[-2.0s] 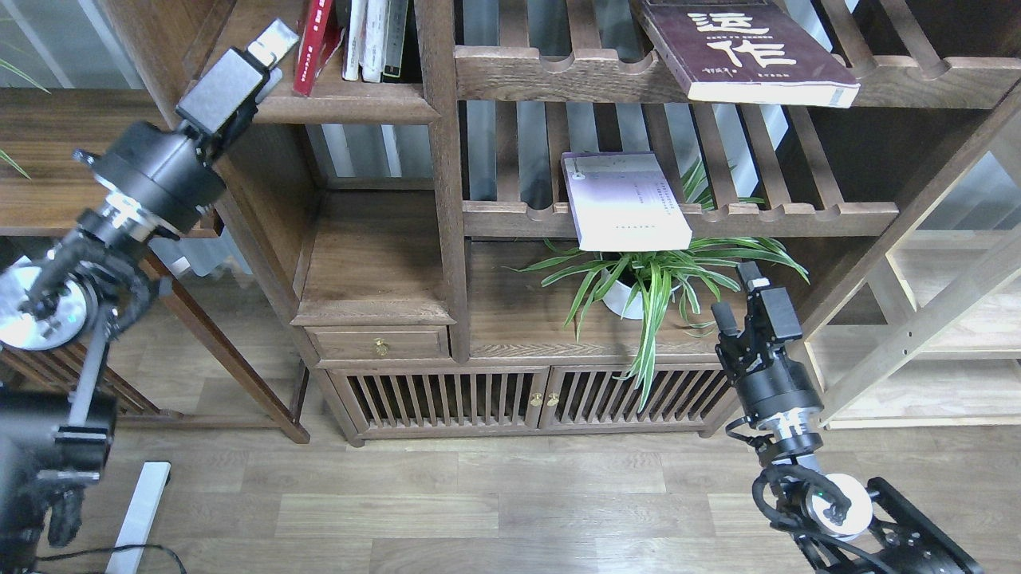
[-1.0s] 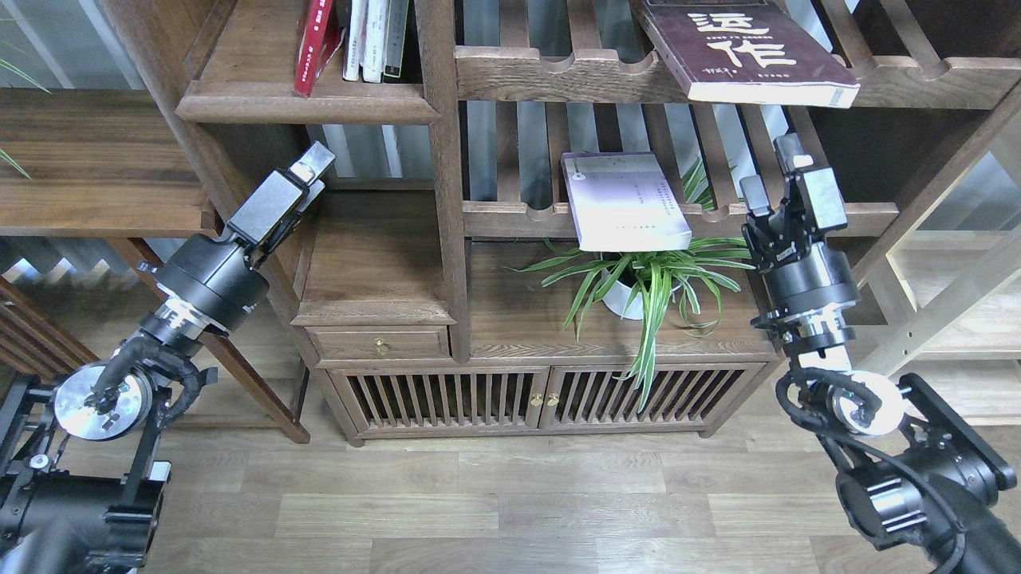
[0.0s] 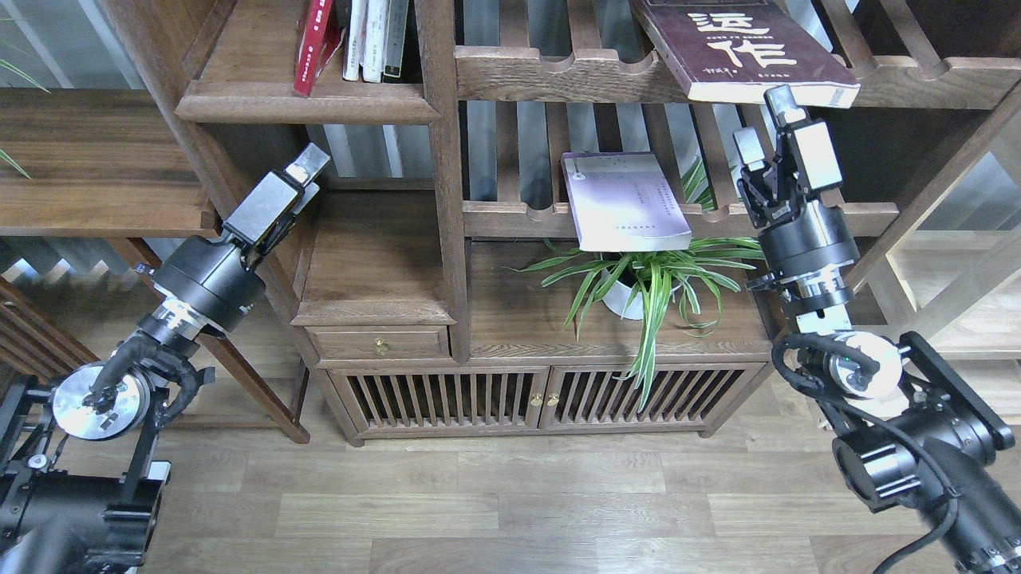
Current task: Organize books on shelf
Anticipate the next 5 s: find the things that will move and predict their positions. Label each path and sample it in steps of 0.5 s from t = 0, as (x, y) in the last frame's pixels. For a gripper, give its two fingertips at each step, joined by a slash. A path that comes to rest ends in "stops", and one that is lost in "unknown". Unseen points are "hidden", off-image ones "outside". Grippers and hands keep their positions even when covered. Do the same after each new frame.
robot's left gripper: (294, 137)/(365, 199) (285, 140)/(356, 204) (268, 133)/(342, 196) (266, 131)/(340, 195) (261, 126)/(336, 190) stops
robot's right gripper: (793, 101)/(710, 125) (788, 68)/(702, 94) (785, 79)/(702, 105) (781, 69)/(698, 95) (777, 67)/(694, 91) (781, 71)/(699, 94) (789, 63)/(706, 86) (785, 64)/(703, 87) (778, 63)/(709, 82) (769, 60)/(736, 68) (765, 68)/(753, 71)

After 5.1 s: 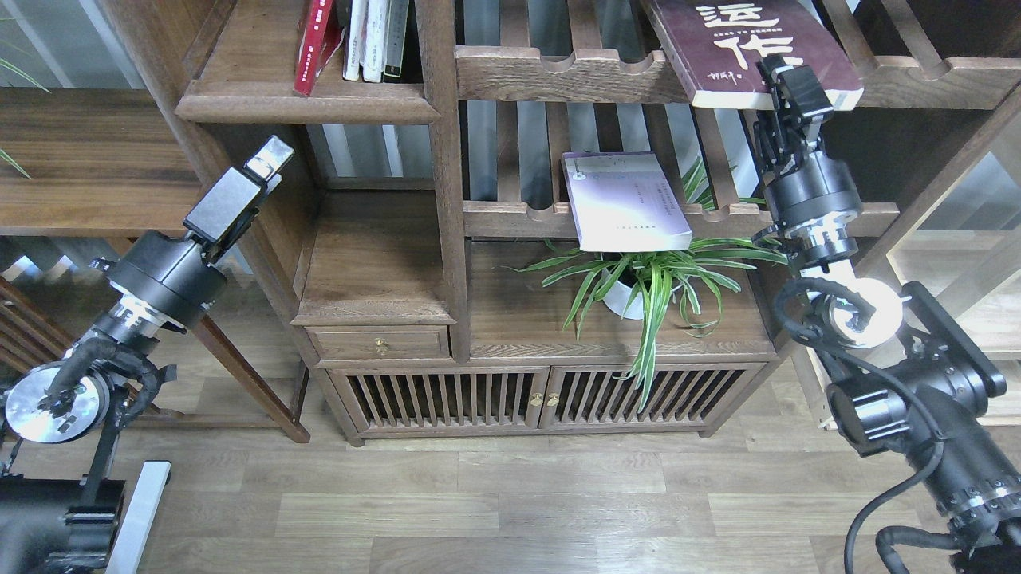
maroon book with white characters: (750, 35) (772, 33) (802, 65) (855, 111) (907, 134) (933, 175) (921, 259) (898, 338) (825, 377) (732, 387) (623, 348)
robot's left gripper: (255, 127)/(330, 192) (257, 131)/(331, 195) (269, 145)/(341, 207) (285, 157)/(356, 218) (294, 167)/(364, 227) (300, 170)/(368, 231) (301, 174)/(369, 234) (340, 247)/(399, 306) (369, 339)/(422, 398) (356, 419)/(411, 473) (315, 397)/(378, 436)
robot's right gripper: (767, 63)/(757, 65) (788, 66)/(778, 69) (817, 111)/(805, 114) (856, 183)/(845, 184) (900, 205)/(889, 205) (920, 251)/(909, 250) (934, 315)/(922, 314) (921, 367)/(910, 365) (842, 407)/(832, 407) (750, 420)/(740, 421) (640, 361)/(631, 363)

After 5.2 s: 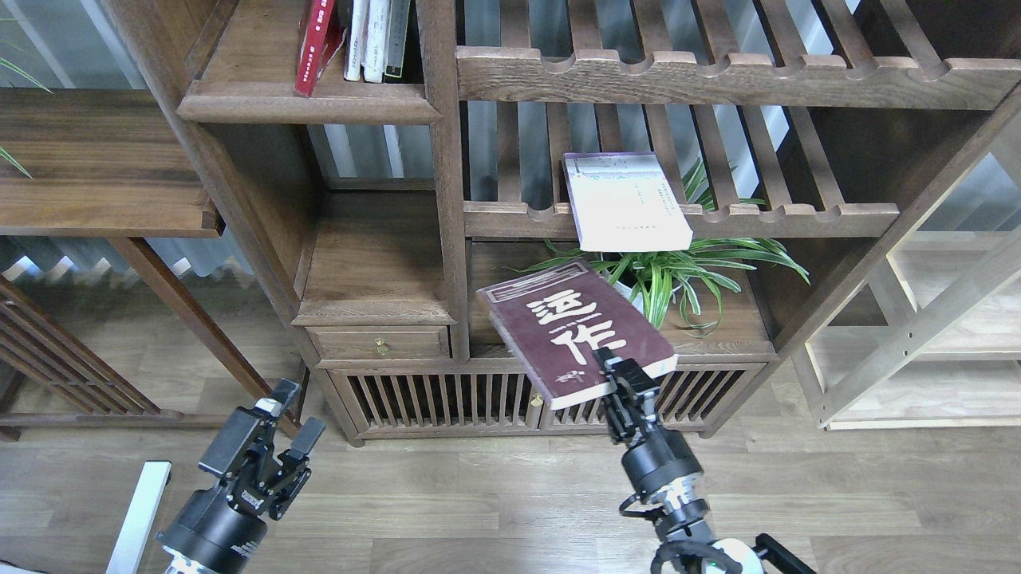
maroon book with white characters: (576, 332) (512, 346) (455, 367) (428, 377) (414, 388) (413, 389) (413, 390) (410, 389) (402, 388) (360, 384) (268, 334)
robot's left gripper: (285, 384)/(351, 416) (267, 372)/(335, 400) (292, 383)/(358, 414) (297, 391)/(361, 421) (342, 380)/(402, 416) (346, 381)/(404, 416) (370, 378)/(400, 396) (393, 383)/(406, 392) (391, 388)/(392, 389) (354, 388)/(354, 388) (268, 338)/(269, 339)
robot's right gripper: (595, 355)/(586, 358) (543, 349)/(534, 353) (493, 381)/(484, 388) (463, 395)/(453, 403) (458, 400)/(448, 409) (457, 400)/(448, 409) (457, 400)/(447, 409) (457, 401)/(446, 411) (469, 393)/(438, 420) (541, 352)/(483, 394) (587, 328)/(527, 361)

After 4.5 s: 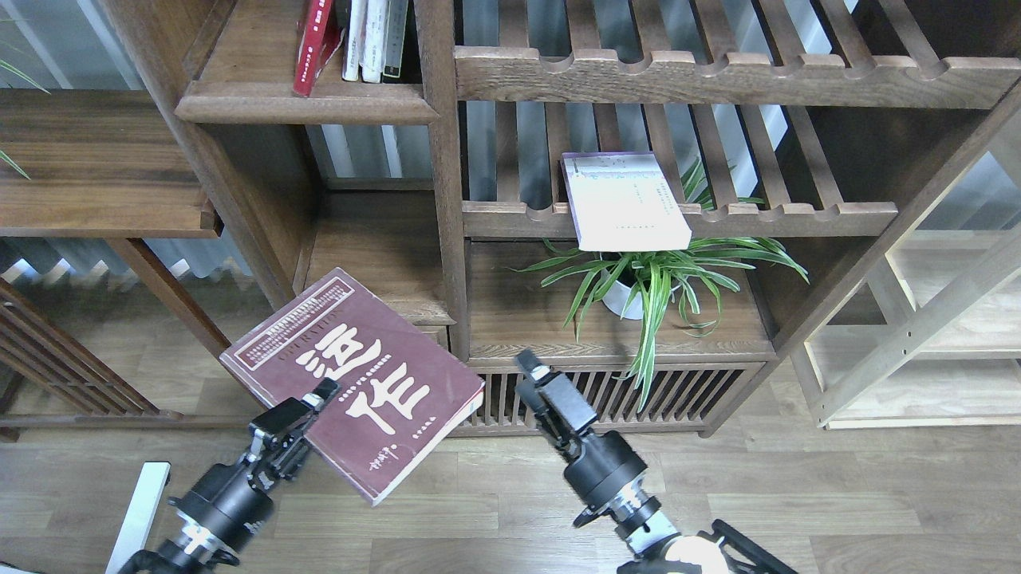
maroon book with white characters: (353, 383) (260, 329) (168, 260) (116, 152) (92, 75) (102, 41) (117, 20) (129, 8) (150, 1) (171, 0) (193, 0)
robot's left gripper: (347, 385)/(347, 386) (260, 335)/(261, 336) (172, 296)/(173, 297) (119, 164)/(120, 165) (72, 85)/(74, 86) (65, 7)/(68, 11) (82, 2)/(86, 7) outside outside outside outside
robot's right gripper: (551, 349)/(493, 389) (587, 327)/(528, 360) (588, 314)/(529, 346) (590, 307)/(531, 338) (589, 307)/(530, 339) (585, 293)/(526, 326) (585, 279)/(525, 312) (590, 273)/(529, 303) (592, 271)/(532, 300) (601, 269)/(539, 296) (611, 266)/(549, 291)

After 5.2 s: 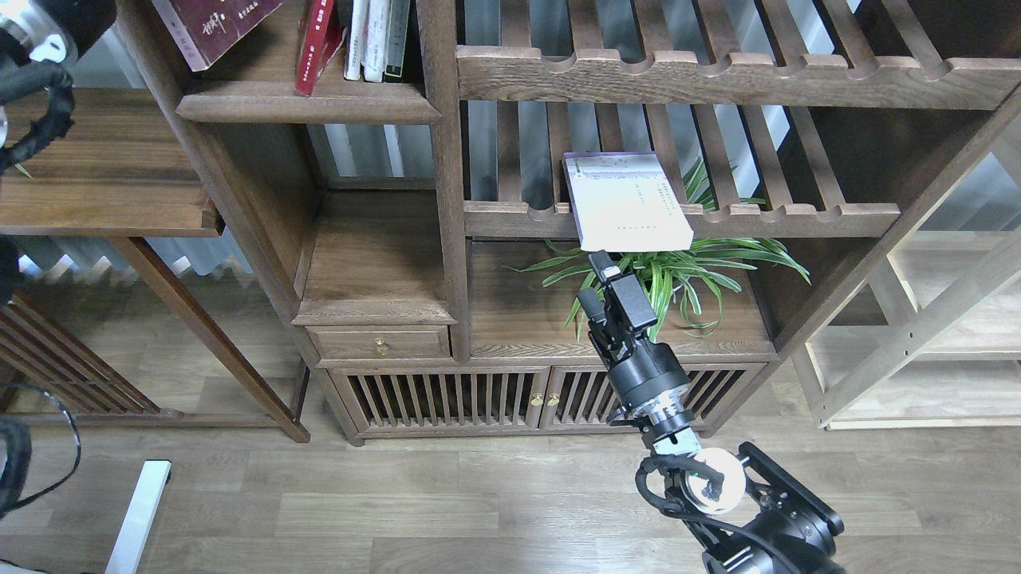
maroon book with white characters: (201, 0) (219, 0) (233, 0) (247, 0) (259, 2) (268, 8) (276, 14) (283, 16) stops
robot's right gripper: (617, 265)/(554, 288) (624, 262)/(561, 284) (624, 262)/(561, 284) (631, 261)/(567, 281) (633, 268)/(570, 288) (637, 270)/(574, 288) (636, 273)/(573, 291) (637, 280)/(574, 298) (640, 287)/(577, 305) (636, 295)/(574, 313) (629, 292)/(567, 311)

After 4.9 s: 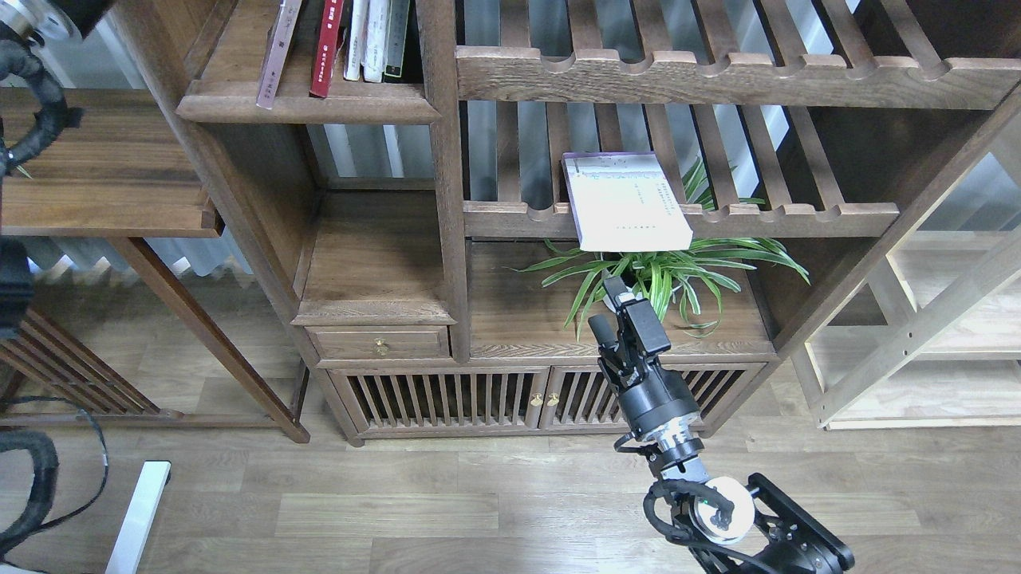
robot's left gripper: outside outside outside/(350, 83) (271, 118)/(357, 180) (286, 261)/(355, 307) (292, 264)/(360, 308) (256, 252)/(330, 294) (238, 276)/(314, 315) (222, 300)/(298, 337) (221, 301)/(297, 337) (212, 305)/(288, 341)
robot's right gripper: (630, 295)/(568, 314) (625, 281)/(562, 301) (626, 268)/(562, 288) (627, 261)/(563, 281) (636, 264)/(573, 283) (634, 262)/(572, 281) (644, 254)/(584, 274) (661, 235)/(602, 254) (669, 223)/(610, 238) (664, 222)/(625, 232) (641, 227)/(623, 232)

